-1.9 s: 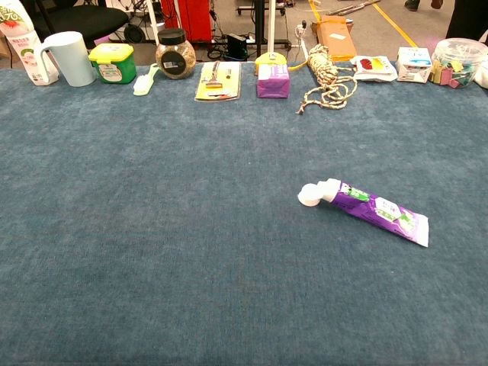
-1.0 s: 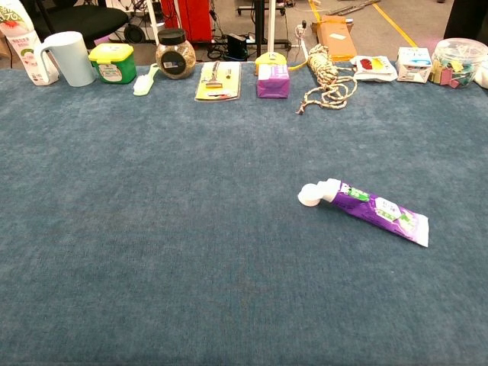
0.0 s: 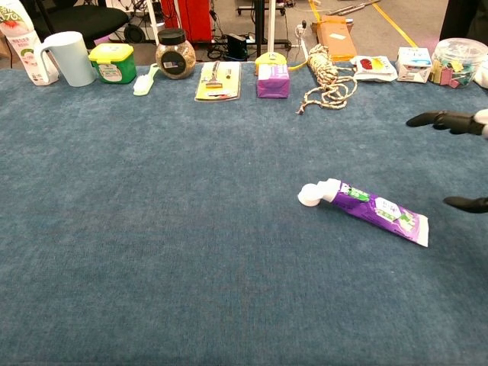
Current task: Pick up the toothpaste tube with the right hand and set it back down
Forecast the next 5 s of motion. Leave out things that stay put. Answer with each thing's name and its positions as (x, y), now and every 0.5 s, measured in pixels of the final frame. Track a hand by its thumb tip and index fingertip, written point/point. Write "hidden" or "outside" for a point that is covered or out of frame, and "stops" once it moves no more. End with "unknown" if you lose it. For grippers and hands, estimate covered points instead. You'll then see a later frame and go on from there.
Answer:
purple toothpaste tube: (369, 208) (369, 208) (369, 208) (366, 194) (366, 187) (367, 187) (367, 188) (386, 174) (397, 162) (385, 154) (364, 151)
left robot hand: outside outside outside outside outside outside outside outside outside (1, 135)/(53, 36) (84, 139)/(140, 39)
right robot hand: (444, 201)/(406, 124) (390, 221)/(359, 143) (381, 220)/(355, 146) (392, 205)/(366, 135) (385, 198)/(368, 156) (378, 198)/(368, 171) (372, 198)/(369, 175) (381, 184)/(386, 163) (384, 171)/(395, 150) (371, 164)/(382, 139) (352, 160)/(362, 133)

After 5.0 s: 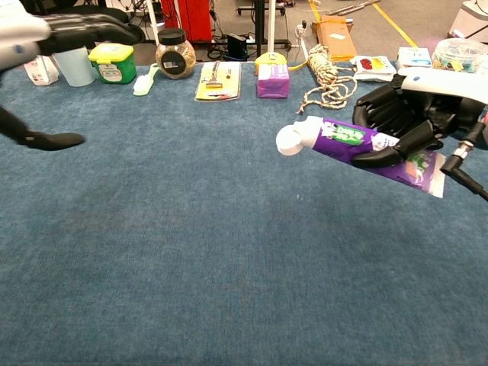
purple toothpaste tube: (364, 151) (336, 151) (314, 147) (305, 144) (302, 136) (304, 147) (309, 161) (311, 167) (309, 152) (302, 146) (287, 137)
left robot hand: (84, 139)/(140, 39) (170, 146)/(223, 57) (204, 145)/(252, 56) (224, 140)/(273, 43) (227, 141)/(271, 45) (229, 134)/(277, 34) (238, 124)/(287, 21) (228, 111)/(264, 10) (240, 33)/(255, 39) (267, 3)/(285, 49) (288, 0)/(302, 50)
right robot hand: (352, 160)/(362, 133) (322, 161)/(332, 133) (300, 156)/(310, 126) (289, 156)/(300, 120) (287, 147)/(299, 111) (293, 159)/(303, 121) (294, 176)/(303, 135) (295, 182)/(305, 142) (293, 167)/(304, 128) (285, 160)/(299, 121) (271, 153)/(287, 115)

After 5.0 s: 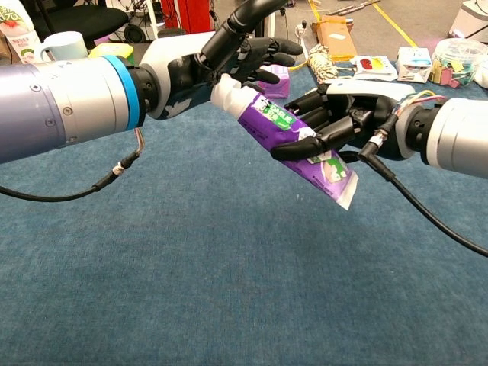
purple toothpaste tube: (287, 137) (283, 141) (286, 139) (307, 140) (334, 159) (361, 188) (373, 182) (344, 195) (336, 199) stops
left robot hand: (288, 0)/(302, 50) (302, 0)/(308, 50) (303, 3)/(307, 48) (257, 1)/(270, 14) (164, 0)/(183, 3) (60, 0)/(84, 7) (8, 0)/(24, 4) outside outside outside outside
right robot hand: (271, 153)/(287, 115) (265, 153)/(282, 114) (264, 143)/(282, 112) (285, 142)/(303, 114) (313, 163)/(329, 136) (342, 193)/(352, 170) (361, 188)/(368, 165) (375, 173)/(359, 118) (426, 133)/(411, 69) outside outside

